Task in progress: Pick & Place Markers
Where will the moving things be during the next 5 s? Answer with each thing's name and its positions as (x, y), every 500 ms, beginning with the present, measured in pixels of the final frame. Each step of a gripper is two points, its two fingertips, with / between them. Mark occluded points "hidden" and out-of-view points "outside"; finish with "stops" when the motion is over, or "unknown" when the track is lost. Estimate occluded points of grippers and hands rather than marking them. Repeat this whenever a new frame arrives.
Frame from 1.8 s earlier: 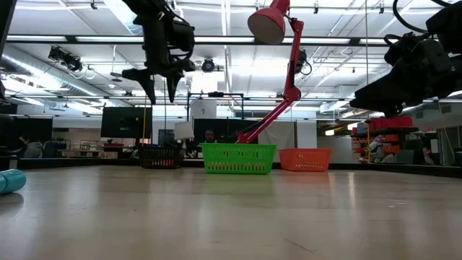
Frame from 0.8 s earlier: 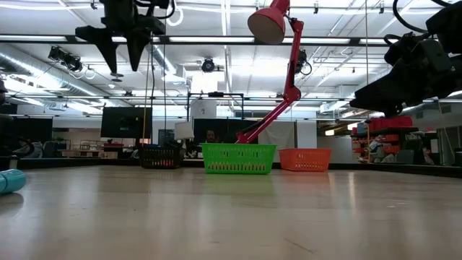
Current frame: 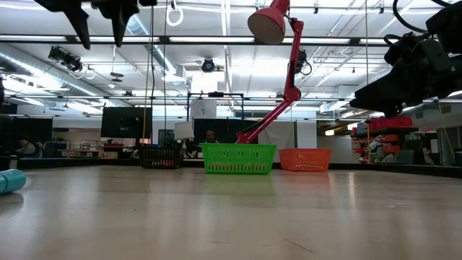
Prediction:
teal marker: (9, 181) (9, 181) (9, 181) (9, 181) (9, 181) (9, 181) (9, 181) hidden (14, 184) (16, 183) (31, 180)
robot's left gripper: (90, 50)/(119, 48) (55, 37)/(96, 38) (48, 51)/(100, 49) outside/(62, 65) outside/(31, 152) outside/(10, 190) outside/(10, 188) outside/(7, 209) outside outside (22, 195)/outside

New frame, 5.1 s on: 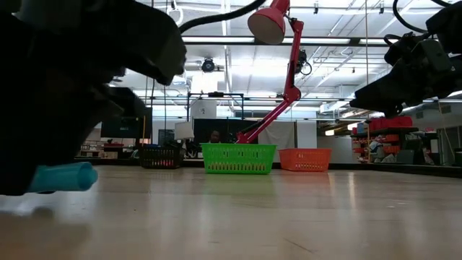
teal marker: (35, 179) (76, 177) (84, 181) (82, 184) (95, 185) (95, 185) (90, 185) (91, 185) (71, 183) (82, 148) (77, 110)
robot's left gripper: (38, 193)/(11, 195) (94, 188)/(66, 191) (102, 187)/(67, 190) (95, 168)/(2, 170) (84, 135)/(89, 122) (119, 136)/(174, 131) (79, 158)/(136, 160) (86, 190)/(139, 187) (96, 189)/(109, 189) (122, 155)/(129, 154) (110, 122)/(108, 117)

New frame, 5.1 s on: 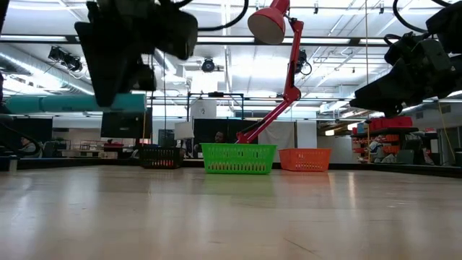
teal marker: (74, 103) (126, 72) (179, 77) (213, 98) (226, 119) (240, 140) (241, 151) (240, 165) stops
robot's left gripper: (113, 113)/(109, 108) (150, 74)/(144, 70) (192, 80)/(189, 77) (227, 100)/(226, 99) (238, 120)/(238, 119) (249, 139)/(249, 139) (247, 146)/(248, 145) (244, 146)/(247, 145) (230, 125)/(243, 121) (212, 98)/(233, 92) (211, 68)/(238, 58)

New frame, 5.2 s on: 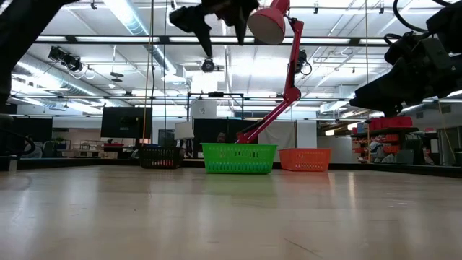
robot's left gripper: (208, 57)/(238, 45) (126, 42)/(164, 40) (55, 12)/(109, 19) outside outside outside outside outside outside outside outside

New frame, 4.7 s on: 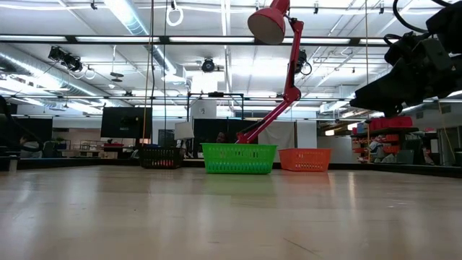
grey-blue marker: hidden (12, 53) (78, 4) (72, 3) (137, 48) (170, 69) (215, 81) (228, 106) (232, 130) (235, 154) (237, 164)
robot's left gripper: outside outside (52, 11)/outside (105, 23)/(101, 9) (151, 55)/(147, 47) (179, 77)/(177, 72) (221, 84)/(220, 81) (234, 108)/(234, 107) (239, 127)/(239, 126) (241, 152)/(241, 152) (237, 155)/(239, 153)

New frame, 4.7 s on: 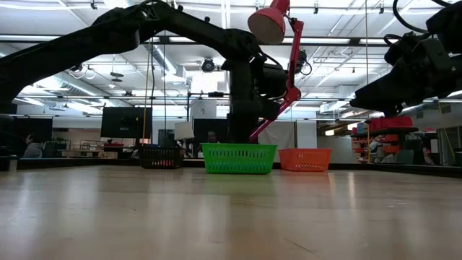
robot's left gripper: (241, 155)/(242, 154) (237, 155)/(239, 153) (240, 138)/(245, 134) (243, 67)/(246, 55) (195, 49)/(192, 33) (136, 68)/(130, 57) (128, 41)/(119, 22) (121, 51)/(108, 35) (127, 53)/(114, 36) (126, 50)/(105, 31) (127, 75)/(110, 54)

